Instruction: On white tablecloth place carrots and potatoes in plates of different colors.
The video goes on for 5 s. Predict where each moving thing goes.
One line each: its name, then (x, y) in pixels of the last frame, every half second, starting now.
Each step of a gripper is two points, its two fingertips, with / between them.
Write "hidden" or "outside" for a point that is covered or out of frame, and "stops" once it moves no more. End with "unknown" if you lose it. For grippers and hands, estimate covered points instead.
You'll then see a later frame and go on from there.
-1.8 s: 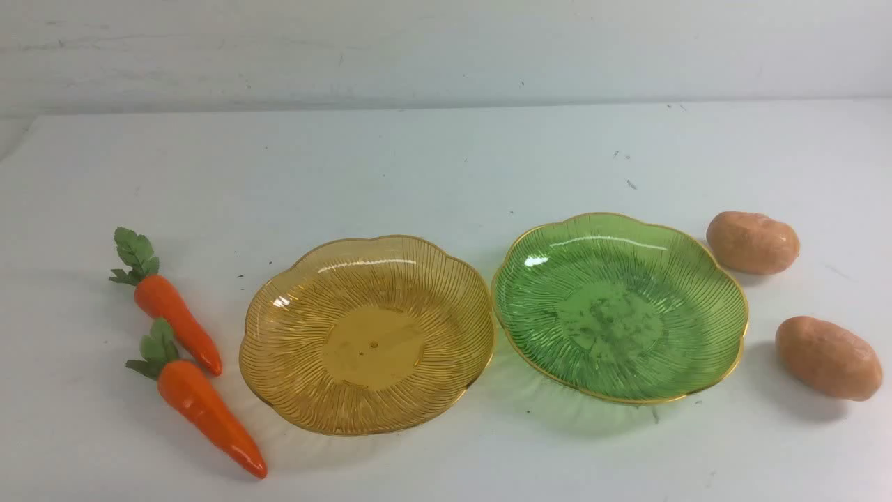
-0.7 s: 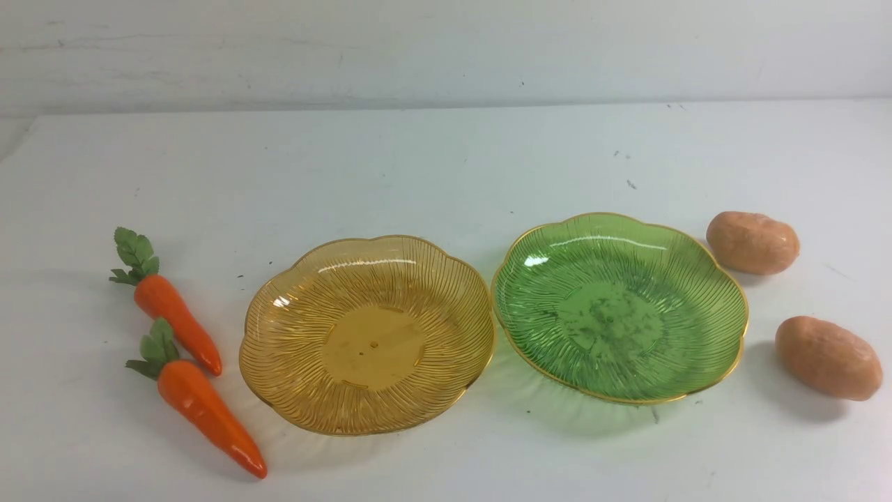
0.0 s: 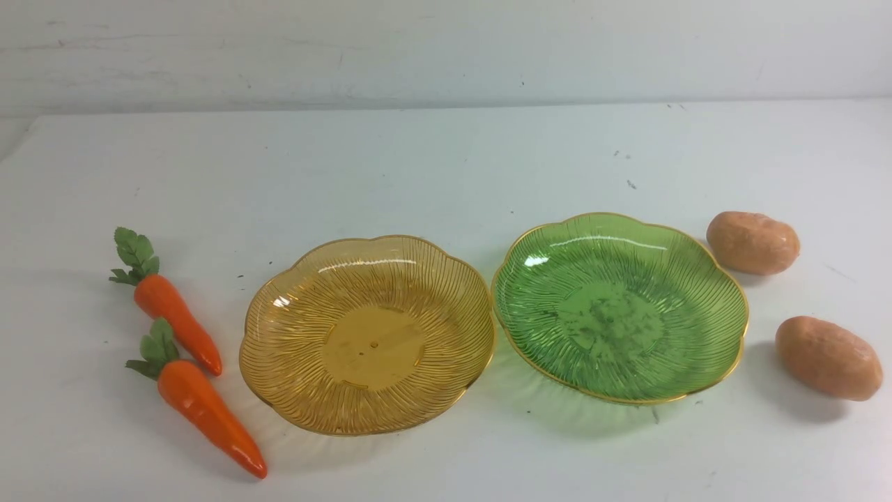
brown potato: (829, 358) (829, 358) (829, 358) (829, 358) (825, 333) (818, 291) (747, 258) (641, 265) (627, 304) (613, 304) (613, 293)
robot's right gripper: outside outside (864, 375)/(865, 375) (815, 340)/(846, 330) (786, 370)/(859, 334) (785, 325)/(837, 298) (608, 290)/(658, 275) (624, 312)/(690, 286) (719, 199)/(732, 196) (754, 230)/(796, 216) (734, 262)/(780, 231)

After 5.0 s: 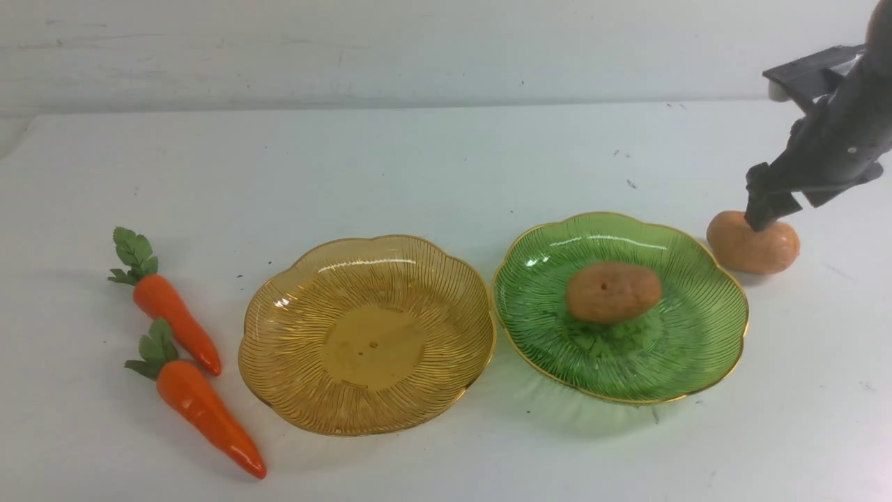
brown potato: (753, 243) (754, 240) (774, 213) (794, 185) (746, 237) (698, 288) (661, 329) stops
robot's left gripper: outside outside outside outside outside outside outside (158, 447)/(158, 447) (161, 448)/(161, 448) (192, 417)/(224, 407) (165, 429)/(226, 407)
robot's right gripper: (734, 262)/(780, 231) (736, 279)/(773, 255) (735, 226)/(794, 227) (636, 343)/(689, 332) (642, 327)/(703, 315) (741, 231)/(743, 231) (888, 377)/(888, 377) outside outside stops

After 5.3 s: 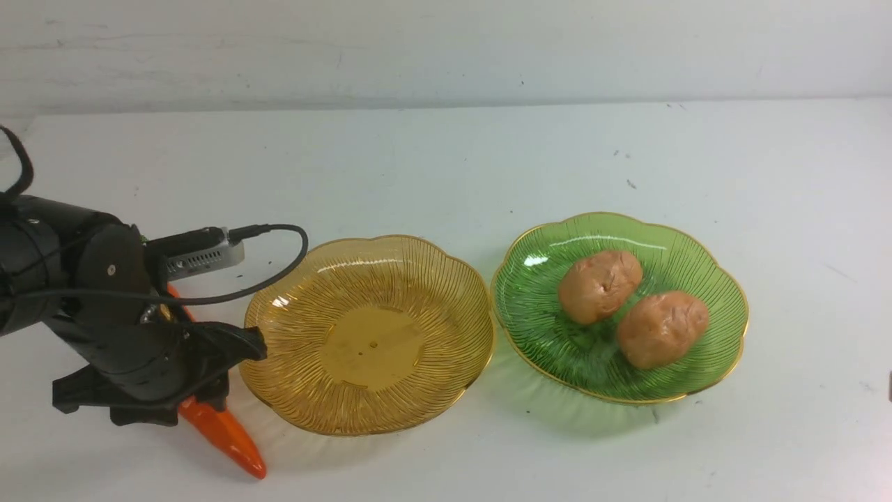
orange carrot with green leaves: (198, 399) (191, 350) (185, 301) (178, 252) (236, 278) (295, 304) (353, 329) stops
orange carrot with green leaves: (164, 301) (164, 301) (164, 301) (164, 301) (164, 301) (164, 301) (164, 301) (164, 301) (164, 295) (241, 280) (423, 270)
robot's left gripper: (173, 436)/(232, 413) (136, 392)/(165, 385) (310, 253)/(335, 247) (322, 320)/(365, 312) (264, 293)/(301, 290) (144, 311)/(145, 311) (153, 304)/(167, 297) (150, 334)/(193, 311) (167, 348)/(187, 340) (281, 257)/(301, 254) (423, 303)/(452, 304)

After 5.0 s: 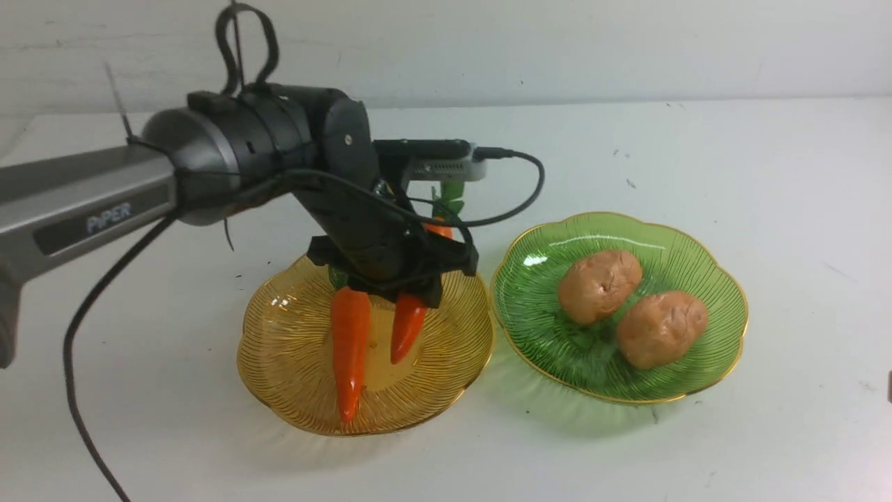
orange carrot with green leaves: (424, 268) (420, 307) stops
robot's left gripper: (421, 303)/(448, 304) (420, 292)/(458, 294) (383, 211)/(383, 211) (358, 228)/(358, 228) (345, 236)/(345, 236) (305, 233)/(305, 233) (215, 198)/(215, 198) (109, 443)/(109, 443) (121, 485)/(121, 485) outside outside

